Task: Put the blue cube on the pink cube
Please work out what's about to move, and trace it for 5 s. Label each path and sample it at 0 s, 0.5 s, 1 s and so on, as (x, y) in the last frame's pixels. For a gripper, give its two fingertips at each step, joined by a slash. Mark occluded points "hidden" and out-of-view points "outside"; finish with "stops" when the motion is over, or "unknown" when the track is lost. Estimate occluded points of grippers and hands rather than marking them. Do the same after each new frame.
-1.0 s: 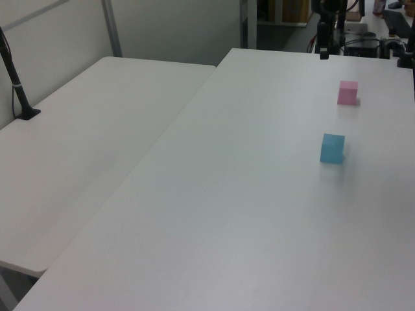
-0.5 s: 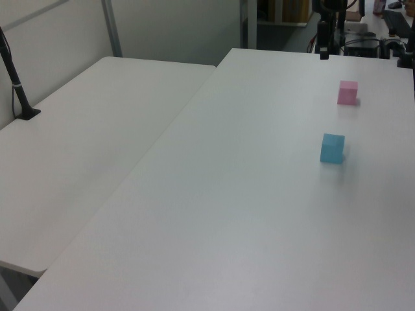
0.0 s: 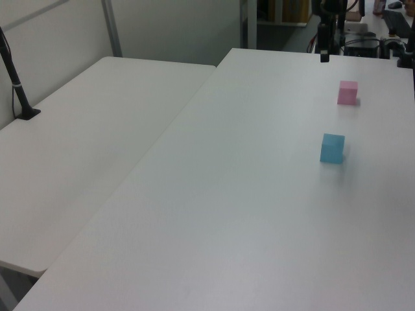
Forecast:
blue cube: (333, 148) (333, 148) (333, 148) (331, 145) (328, 138) (334, 96) (346, 62) (346, 71) (353, 74) (349, 75) (348, 75)
gripper: (329, 49)/(325, 61) (333, 92)/(331, 106) (327, 120)/(326, 136) (331, 130)/(332, 147) (334, 142)/(335, 154) (332, 84)/(332, 93) (349, 61)/(348, 68) (349, 69)/(349, 77) (355, 71)/(357, 79) (351, 73)/(352, 81) (351, 72)/(351, 79)

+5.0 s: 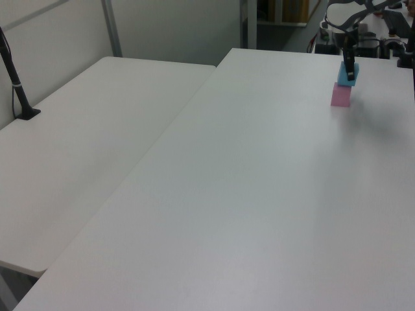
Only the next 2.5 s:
blue cube: (348, 75) (344, 77) (341, 79) stops
gripper: (350, 72)/(351, 80) (346, 74)/(346, 81) (342, 77)/(343, 85) (346, 75)/(348, 86) (334, 51)/(330, 61) (332, 34)/(327, 44)

